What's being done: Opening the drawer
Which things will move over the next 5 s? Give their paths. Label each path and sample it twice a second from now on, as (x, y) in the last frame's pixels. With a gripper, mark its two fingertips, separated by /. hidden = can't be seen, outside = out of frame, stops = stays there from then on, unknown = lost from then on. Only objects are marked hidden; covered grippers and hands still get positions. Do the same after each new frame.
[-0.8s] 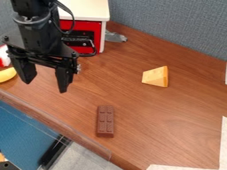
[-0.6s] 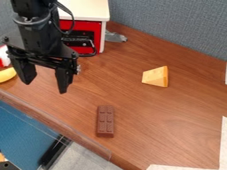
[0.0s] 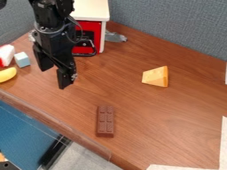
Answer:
red drawer with black handle: (76, 37) (76, 37) (76, 37) (76, 37) (76, 37) (76, 37) (76, 40) (76, 45) (76, 49) (75, 52) (75, 55)
black robot gripper: (44, 71)/(62, 89) (61, 57)/(72, 74) (73, 46)/(82, 60) (74, 48)/(81, 64) (75, 54)/(80, 69) (76, 57)/(78, 66) (77, 63)/(79, 71) (78, 72)/(79, 79) (76, 80)/(77, 87) (75, 86)/(76, 94) (76, 92)/(77, 99)

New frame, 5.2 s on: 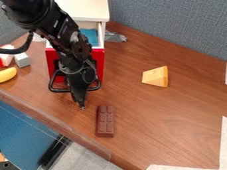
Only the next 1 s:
black robot gripper: (76, 94)/(77, 102) (72, 88)/(76, 106) (48, 62)/(58, 76)

